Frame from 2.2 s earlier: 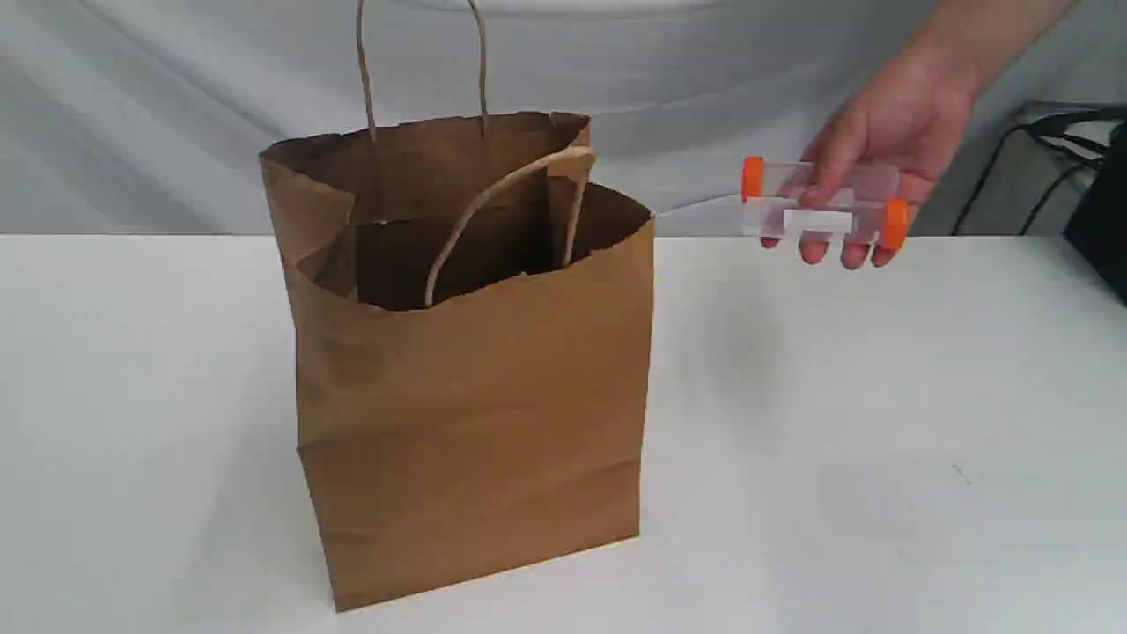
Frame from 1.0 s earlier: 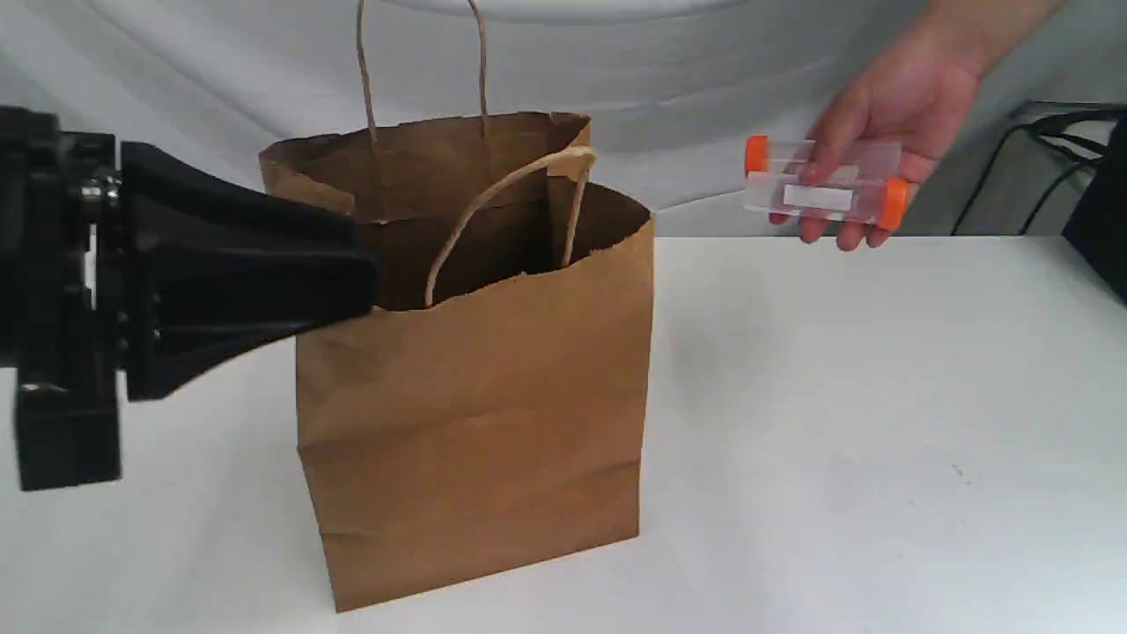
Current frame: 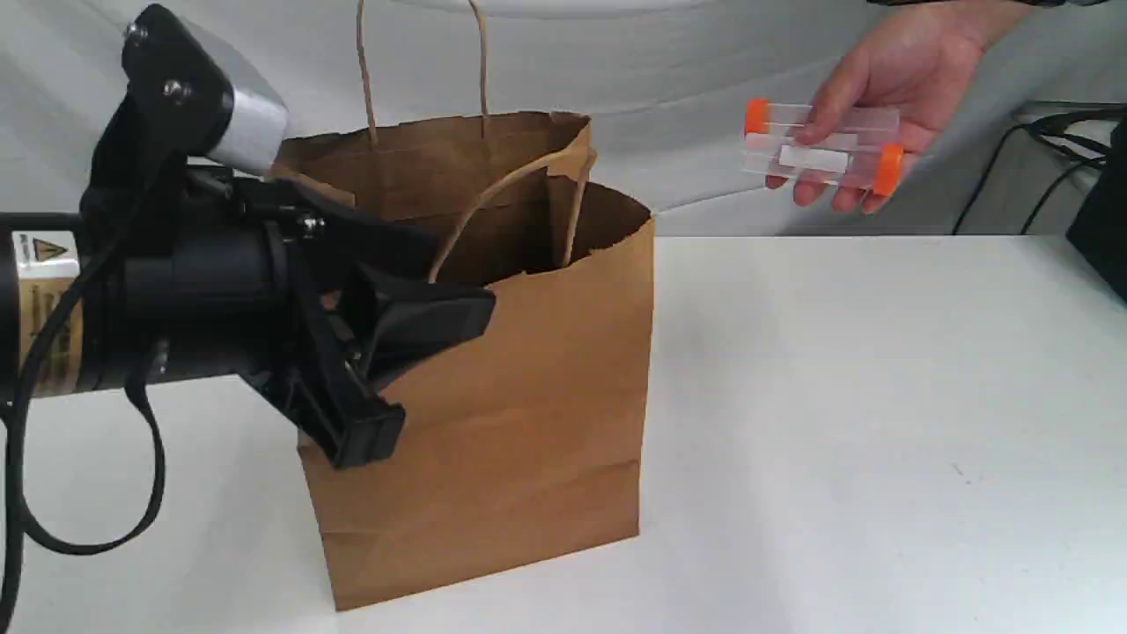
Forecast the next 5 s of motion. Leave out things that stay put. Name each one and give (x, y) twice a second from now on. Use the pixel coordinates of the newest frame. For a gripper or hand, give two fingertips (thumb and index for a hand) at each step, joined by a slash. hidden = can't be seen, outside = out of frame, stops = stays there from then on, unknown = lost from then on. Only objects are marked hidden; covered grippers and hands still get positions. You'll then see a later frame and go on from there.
brown paper bag: (465, 358) (461, 361) (456, 366) (458, 366) (459, 366) (467, 363) (469, 349) (431, 348) (394, 355) (405, 360) (428, 373)
clear tube with orange cap: (822, 122) (829, 122) (831, 122) (836, 133) (834, 131) (823, 122) (817, 122) (772, 63) (729, 5) hidden hidden
clear tube with orange cap: (822, 160) (829, 160) (831, 160) (836, 172) (833, 169) (821, 159) (815, 157) (769, 98) (724, 39) hidden hidden
left gripper: (491, 310)/(440, 252) (517, 290)/(482, 254) (544, 313)/(530, 299) (548, 317)/(534, 303) (550, 320)/(537, 306) (556, 325)/(544, 311) (530, 240)/(524, 224) (497, 107)/(496, 89) (484, 32)/(482, 12) (482, 33)/(480, 14) (480, 53)/(478, 33)
right gripper: outside (780, 20)/(778, 5) (680, 33)/(674, 12) (594, 82)/(586, 63) (541, 116)/(531, 97) (526, 157)/(514, 138) (573, 150)/(562, 133) (621, 160)/(609, 144) (648, 175)/(636, 157) (651, 183)/(639, 166) (645, 195)/(633, 180)
human hand: (805, 137)/(773, 181) (812, 137)/(780, 181) (815, 137)/(782, 180) (822, 150)/(789, 192) (818, 147)/(786, 189) (805, 138)/(775, 180) (798, 136)/(769, 176) (753, 77)/(726, 115) (708, 18)/(683, 56) outside outside

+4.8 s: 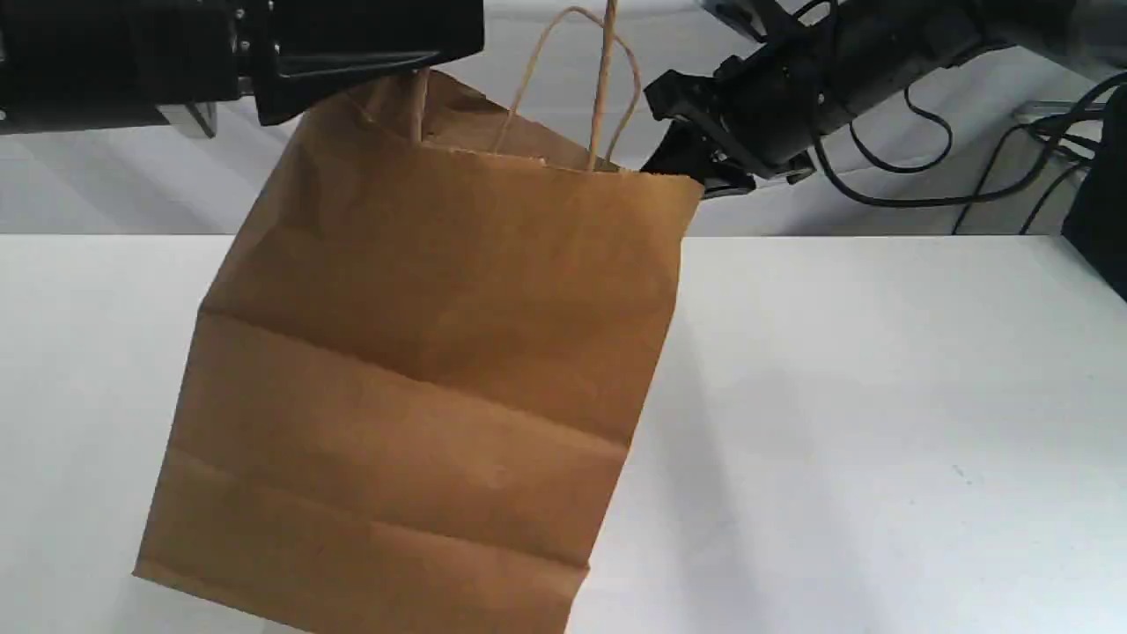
brown paper bag: (421, 366) (440, 382) (483, 374) (514, 356) (550, 347) (554, 351) (561, 352) (562, 352) (559, 354) stops
left gripper: (481, 35)/(479, 16) (479, 79)/(477, 58) (470, 143)/(469, 123) (459, 165)/(455, 146) (479, 218)/(476, 200) (487, 232)/(485, 215) (486, 216)/(480, 197) (436, 184)/(393, 154) (325, 130)/(251, 87) (285, 125)/(206, 77) (255, 120)/(197, 81)
right gripper: (650, 190)/(637, 174) (637, 203)/(626, 188) (651, 186)/(639, 170) (668, 159)/(655, 142) (682, 155)/(670, 137) (684, 168)/(671, 150) (683, 171)/(671, 153) (683, 171)/(671, 153) (684, 174)/(670, 157) (697, 162)/(665, 147) (731, 136)/(671, 125)
human hand: outside outside outside (882, 139)/(858, 148) outside (977, 144)/(961, 129) (1051, 136)/(1054, 153) (1074, 160)/(1079, 187) outside outside outside

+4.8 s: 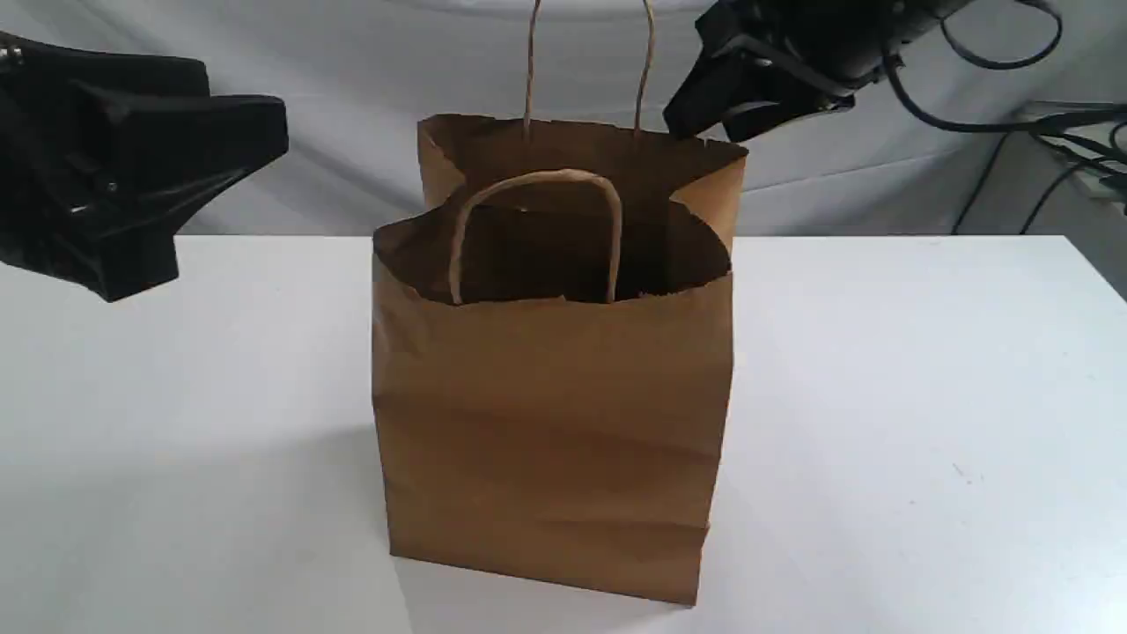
left gripper: (285, 125)/(206, 77) (210, 112)/(184, 86) outside outside outside outside outside outside outside outside outside

